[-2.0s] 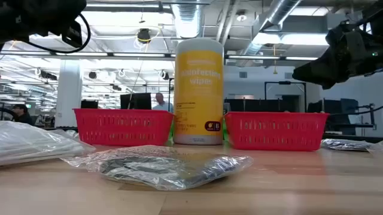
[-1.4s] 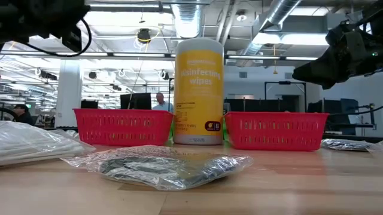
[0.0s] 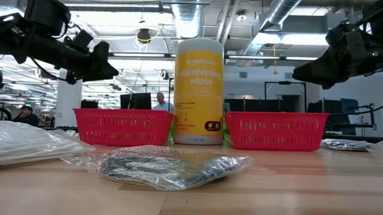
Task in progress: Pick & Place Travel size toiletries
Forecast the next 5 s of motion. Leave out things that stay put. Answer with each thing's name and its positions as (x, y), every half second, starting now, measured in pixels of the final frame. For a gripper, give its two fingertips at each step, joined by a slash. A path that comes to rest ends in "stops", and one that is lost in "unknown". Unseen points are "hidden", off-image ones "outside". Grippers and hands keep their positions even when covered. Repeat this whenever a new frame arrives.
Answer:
bagged pale green toiletry: hidden hidden hidden hidden hidden hidden hidden hidden hidden (111, 91) (128, 87)
robot's left gripper: (113, 76)/(119, 73) (111, 90)/(115, 88) (112, 117)/(117, 116) (107, 118)/(116, 117) (110, 121)/(119, 119) (116, 123)/(123, 122) (113, 134)/(120, 134) (112, 135)/(116, 136) (110, 131)/(110, 131) (122, 101)/(122, 101) (151, 84)/(151, 84)

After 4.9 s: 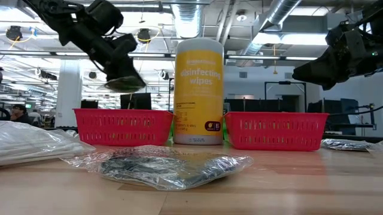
bagged pale green toiletry: (124, 84) (140, 97) (144, 104) hidden hidden hidden hidden hidden hidden hidden hidden
robot's left gripper: (145, 85)/(145, 85) (161, 96)/(161, 96) (162, 97)/(163, 97) (161, 98)/(164, 96) (148, 104)/(153, 103) (136, 110)/(142, 108) (128, 118)/(136, 116) (121, 127)/(132, 125) (124, 129)/(135, 126) (125, 132)/(136, 128) (127, 135)/(138, 133)

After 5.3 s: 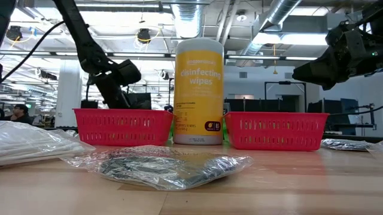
gray toiletry in clear pouch: hidden hidden (145, 106) (149, 102) (149, 105) (145, 112) (143, 117) (142, 121) stops
robot's left gripper: (131, 135)/(137, 134) (133, 132)/(133, 132) (139, 104)/(139, 104) (148, 87)/(148, 87) (144, 96)/(144, 96) (138, 104)/(138, 104) (135, 107)/(139, 105) (124, 94)/(130, 90) (97, 107)/(104, 105) (75, 117)/(84, 116) (64, 129)/(74, 130)

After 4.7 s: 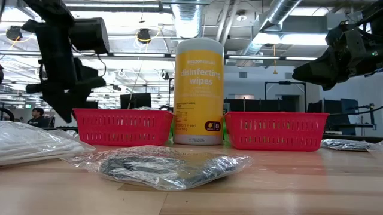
small white toiletry packet: (71, 135) (71, 135) (71, 135) (71, 135) (71, 135) (72, 136) (76, 131) (93, 105) (110, 79) (122, 85) (133, 92)
robot's left gripper: (70, 122)/(80, 123) (65, 129)/(75, 131) (65, 128)/(81, 129) (62, 130)/(80, 133) (64, 135)/(81, 138) (69, 137)/(74, 137) (75, 130)/(79, 131) (92, 107)/(95, 106) (130, 77)/(131, 75) (145, 84)/(145, 82) (146, 84)/(146, 81)

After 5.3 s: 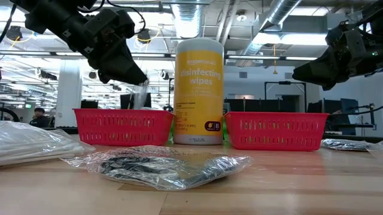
robot's left gripper: (145, 84)/(146, 81) (145, 86)/(146, 81) (139, 88)/(138, 79) (98, 84)/(91, 71) (47, 101)/(36, 90) (46, 121)/(31, 116) (51, 132)/(36, 130) (51, 132)/(37, 131) (44, 148)/(28, 149) (38, 151)/(34, 152) (45, 130)/(42, 130)

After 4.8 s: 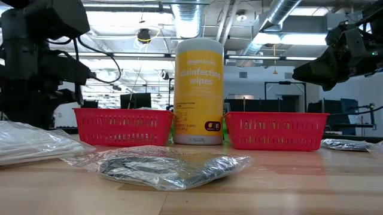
wrapped toothbrush kit: hidden (30, 114) (74, 81) (115, 71) (127, 96) hidden hidden hidden hidden hidden hidden
robot's left gripper: (42, 143)/(38, 143) (53, 115)/(51, 114) (94, 78)/(93, 76) (131, 66)/(131, 64) (141, 92)/(142, 91) (142, 91)/(143, 90) (143, 91)/(144, 89) (145, 88)/(147, 86) (147, 85)/(149, 83) stops
robot's right gripper: (292, 74)/(291, 77) (292, 74)/(291, 77) (292, 74)/(291, 77) (292, 74)/(291, 78) (292, 74)/(291, 77) (292, 74)/(291, 78) (291, 72)/(291, 75) (297, 87)/(301, 89) (302, 102)/(308, 104) (301, 117)/(307, 119) (292, 128)/(307, 132)

